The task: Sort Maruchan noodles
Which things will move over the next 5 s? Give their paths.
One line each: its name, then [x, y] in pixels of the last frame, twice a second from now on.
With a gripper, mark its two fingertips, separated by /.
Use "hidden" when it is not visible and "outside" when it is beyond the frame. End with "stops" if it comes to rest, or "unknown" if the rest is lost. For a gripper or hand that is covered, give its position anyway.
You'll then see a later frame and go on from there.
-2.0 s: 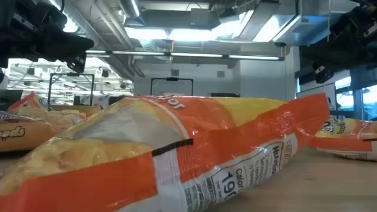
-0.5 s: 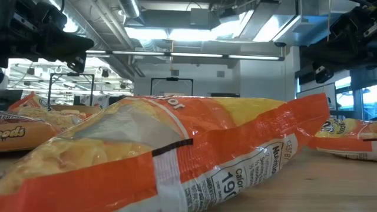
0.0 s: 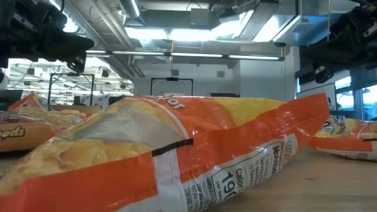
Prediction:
robot's left gripper: [92, 43]/[91, 43] [99, 36]/[99, 36] [105, 35]/[105, 35] [119, 50]/[119, 50] [136, 41]/[136, 41] [167, 46]/[167, 45] [193, 66]/[194, 59] [198, 85]/[201, 78] [184, 119]/[188, 111] [182, 121]/[183, 116] [187, 113]/[187, 113]
robot's right gripper: [304, 53]/[304, 53] [303, 49]/[303, 49] [294, 53]/[294, 53] [289, 68]/[289, 68] [288, 69]/[288, 69] [288, 70]/[288, 70] [287, 63]/[287, 63] [290, 58]/[286, 68] [290, 58]/[286, 67] [290, 58]/[286, 67] [288, 55]/[285, 65]

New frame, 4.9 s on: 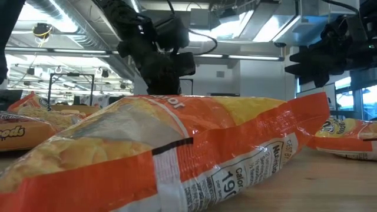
Maruchan lime chili shrimp packet: hidden [192, 100] [200, 88] [207, 82] [206, 81] [206, 75] [206, 74] [201, 75] [194, 75] [188, 75] [195, 65]
robot's left gripper: [186, 121]/[186, 121] [193, 84]/[193, 84] [203, 72]/[203, 72] [211, 62]/[211, 62] [210, 63]/[210, 62] [203, 27]/[203, 21] [201, 35]/[204, 22] [199, 39]/[201, 25] [193, 60]/[192, 51] [190, 79]/[189, 74] [188, 77]/[188, 76]
robot's right gripper: [290, 59]/[286, 69] [279, 56]/[274, 69] [252, 78]/[247, 90] [212, 84]/[211, 96] [206, 90]/[206, 93] [209, 85]/[208, 88] [209, 86]/[208, 88] [208, 84]/[206, 86] [193, 87]/[194, 88] [190, 82]/[191, 83] [207, 65]/[206, 69]

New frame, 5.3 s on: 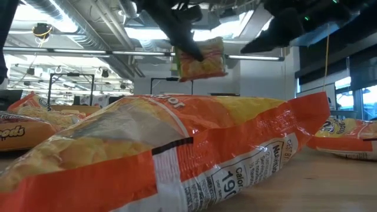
Maruchan lime chili shrimp packet: [200, 59] [202, 84] [201, 99] [199, 102] hidden hidden hidden hidden hidden hidden hidden
robot's left gripper: [201, 60]/[202, 59] [204, 84]/[205, 84] [202, 100]/[203, 100] [200, 102]/[201, 102] [197, 104]/[199, 105] [196, 118]/[197, 118] [194, 110]/[197, 112] [193, 99]/[196, 101] [191, 61]/[194, 59] [183, 77]/[181, 73] [180, 102]/[178, 96]
robot's right gripper: [244, 50]/[242, 53] [252, 71]/[251, 74] [253, 75]/[253, 79] [253, 75]/[253, 79] [254, 76]/[254, 80] [254, 77]/[254, 81] [255, 78]/[255, 82] [256, 79]/[255, 82] [258, 82]/[256, 86] [257, 85]/[253, 91] [261, 69]/[249, 84]

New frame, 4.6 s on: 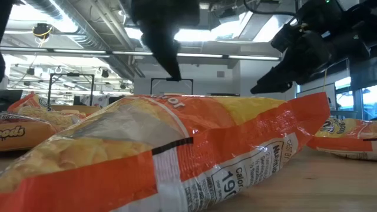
orange chicken noodle packet: [165, 153] [170, 154] [175, 155] [179, 155] stops
red Snack Noods packet: hidden hidden hidden hidden hidden hidden hidden hidden hidden [206, 105] [236, 81]
robot's left gripper: [179, 81]/[177, 76] [182, 104]/[179, 97] [174, 132]/[170, 127] [177, 153]/[175, 148] [180, 82]/[179, 64] [185, 141]/[190, 139] [183, 155]/[188, 158] [183, 154]/[188, 157] [183, 153]/[189, 156] [178, 135]/[181, 135] [151, 97]/[148, 93]
robot's right gripper: [258, 83]/[253, 91] [274, 61]/[256, 82] [368, 141]/[315, 158] [246, 131]/[242, 125] [247, 83]/[243, 89] [228, 103]/[229, 112] [226, 106]/[229, 121] [210, 110]/[214, 131] [207, 110]/[209, 125] [207, 99]/[207, 107] [236, 72]/[235, 78]

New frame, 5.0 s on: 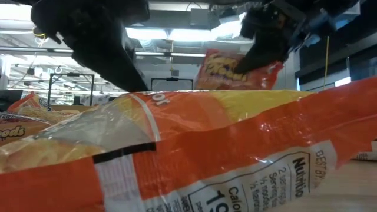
red Snack Noods packet: [236, 81] [269, 83] [302, 84] [292, 92] [286, 99] [291, 99] [281, 100] hidden [299, 108] [291, 104] [278, 102]
robot's left gripper: [151, 97]/[148, 93] [152, 98]/[150, 94] [152, 99]/[150, 94] [142, 107]/[135, 106] [120, 118]/[110, 123] [127, 114]/[118, 117] [127, 114]/[118, 117] [127, 114]/[119, 117] [129, 114]/[122, 117] [130, 113]/[124, 115] [135, 111]/[128, 113]
robot's right gripper: [236, 72]/[235, 78] [273, 65]/[274, 66] [298, 83]/[300, 81] [287, 102]/[289, 102] [291, 100]/[293, 99] [283, 102]/[287, 103] [273, 100]/[273, 100] [271, 111]/[272, 110] [304, 115]/[307, 113] [292, 107]/[296, 107] [265, 100]/[270, 101]

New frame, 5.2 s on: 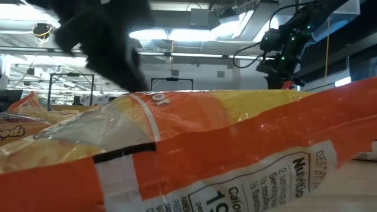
red Snack Noods packet: [272, 102] [278, 99] [280, 99] [283, 100] [281, 101] [280, 103] hidden hidden hidden hidden hidden
robot's left gripper: [154, 97]/[150, 97] [215, 81]/[223, 76] [251, 102]/[260, 99] [247, 114]/[256, 113] [246, 110]/[255, 110] [247, 109]/[255, 109] [238, 90]/[245, 89] [198, 61]/[203, 61] [164, 63]/[168, 61] [156, 77]/[159, 74] [149, 87]/[152, 83]
robot's right gripper: [269, 101]/[273, 102] [274, 96]/[278, 96] [278, 98]/[281, 98] [284, 105]/[287, 105] [279, 106]/[282, 107] [273, 104]/[276, 106] [273, 113]/[276, 113] [278, 116]/[281, 116] [278, 113]/[287, 110] [259, 85]/[267, 87] [269, 96]/[274, 97]

